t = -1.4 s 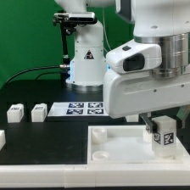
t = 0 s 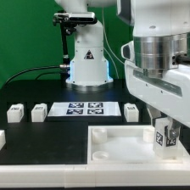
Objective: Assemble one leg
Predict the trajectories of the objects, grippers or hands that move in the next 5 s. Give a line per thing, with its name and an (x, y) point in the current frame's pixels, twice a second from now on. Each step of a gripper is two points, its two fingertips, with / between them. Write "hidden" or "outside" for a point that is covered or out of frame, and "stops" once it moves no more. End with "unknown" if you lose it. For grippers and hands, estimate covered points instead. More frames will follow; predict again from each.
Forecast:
gripper: (160, 128)/(170, 134) (151, 126)/(179, 137) (148, 129)/(187, 132) (149, 133)/(185, 129) (158, 132)/(175, 130) (157, 130)/(174, 133) (160, 129)/(171, 135) (163, 128)/(171, 135) (152, 126)/(181, 138) (145, 132)/(183, 136) (151, 134)/(178, 133)

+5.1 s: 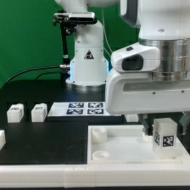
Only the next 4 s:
gripper: (151, 134)/(178, 133) (156, 134)/(173, 133) (158, 131)/(173, 136) (162, 130)/(170, 137) (160, 127)/(172, 140) (152, 129)/(183, 140) (148, 132)/(187, 133) (154, 133)/(178, 133) (156, 133)/(174, 133)

